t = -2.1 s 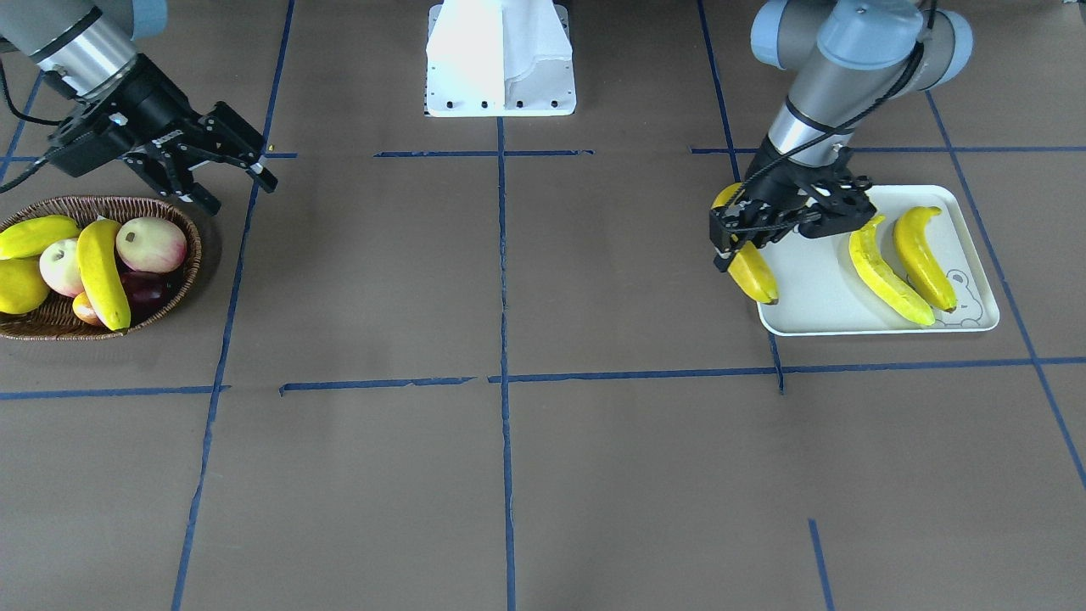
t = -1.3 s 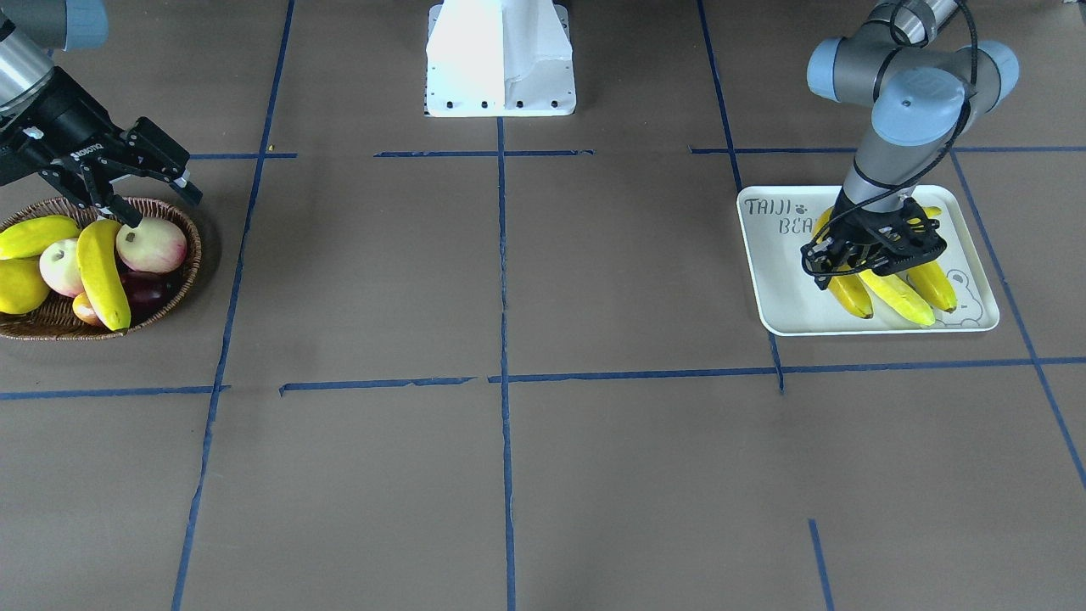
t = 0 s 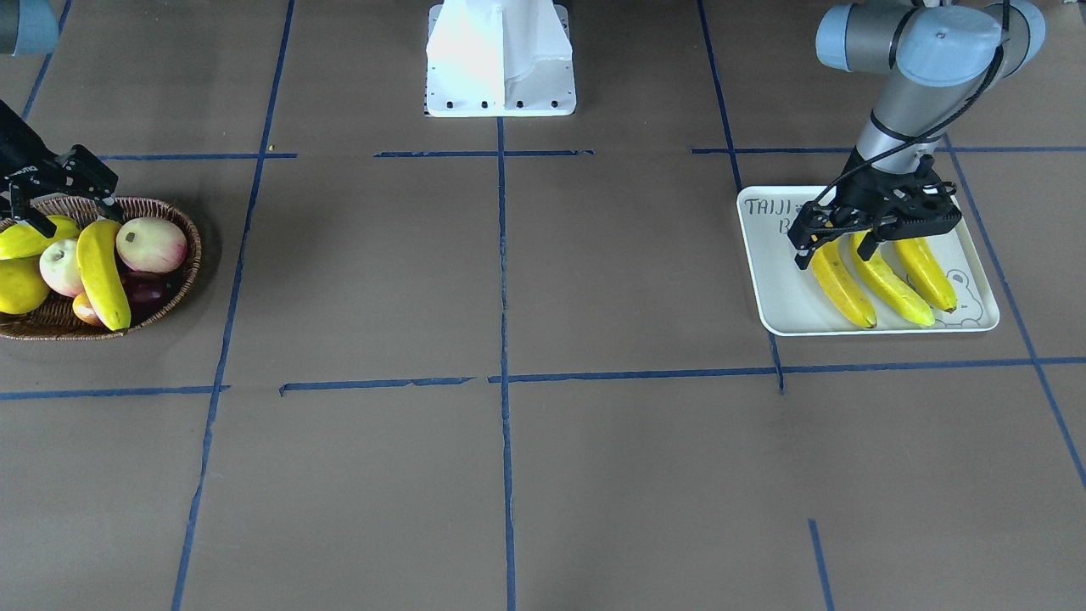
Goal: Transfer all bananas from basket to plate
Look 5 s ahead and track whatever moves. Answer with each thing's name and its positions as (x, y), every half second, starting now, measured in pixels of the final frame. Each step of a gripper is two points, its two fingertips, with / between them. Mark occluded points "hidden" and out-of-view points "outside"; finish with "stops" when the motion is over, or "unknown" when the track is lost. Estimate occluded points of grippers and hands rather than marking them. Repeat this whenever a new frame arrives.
yellow banana: (102, 273) (99, 277) (96, 281) (89, 279) (61, 273) (106, 263) (236, 249) (366, 235) (453, 225) (461, 222) (464, 221)
robot's left gripper: (859, 260)/(801, 267) (856, 259)/(799, 265) (857, 259)/(799, 266) (856, 259)/(798, 266) (843, 262)/(786, 268) (741, 264)/(689, 272) (645, 243)/(600, 244) (571, 246)/(524, 243) (509, 251)/(459, 249) (488, 254)/(438, 252) (475, 240)/(425, 237)
robot's right gripper: (123, 217)/(62, 233) (117, 230)/(59, 244) (112, 242)/(86, 248) (96, 238)/(74, 245) (50, 217)/(29, 226) (107, 236)/(90, 245) (315, 230)/(299, 238) (441, 193)/(425, 203) (469, 180)/(453, 190) stops

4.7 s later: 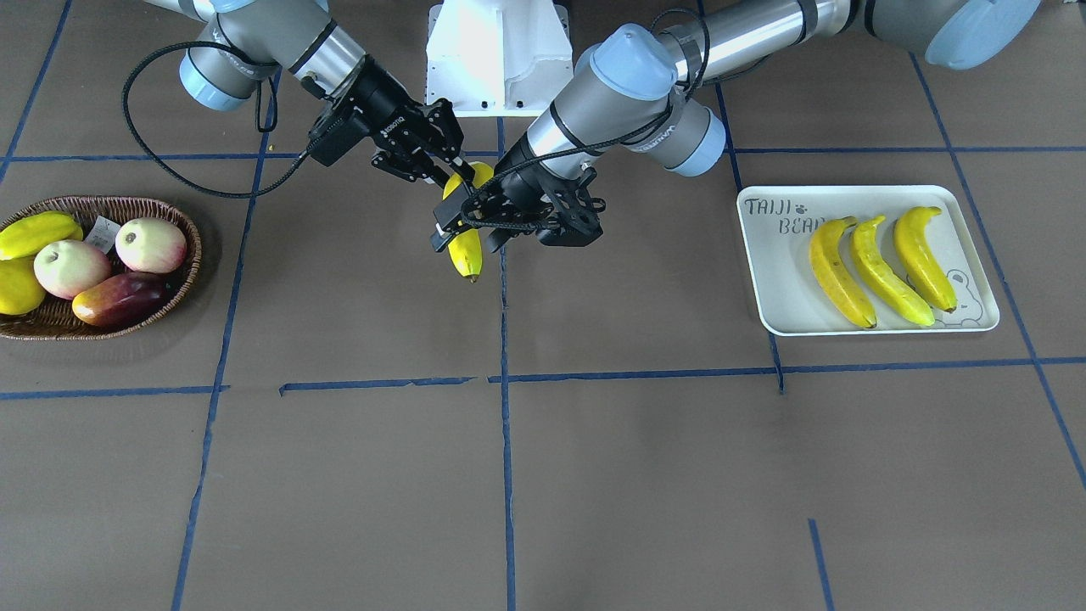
yellow banana: (463, 221) (464, 221) (465, 222) (525, 233) (659, 255) (792, 278) (806, 281) stops
robot's left gripper: (484, 248)/(433, 246) (467, 240)/(428, 238) (455, 245)/(437, 243) (486, 271)/(469, 272) (659, 315)/(646, 320) (793, 308)/(779, 312) (832, 300)/(810, 307) (840, 277)/(797, 287) (938, 263)/(884, 264) outside/(1040, 234) outside
robot's right gripper: (471, 177)/(456, 188) (471, 177)/(455, 188) (472, 172)/(453, 186) (460, 138)/(418, 172) (339, 156)/(297, 186) (198, 204)/(140, 227) (145, 224)/(79, 243) (73, 234)/outside outside outside outside

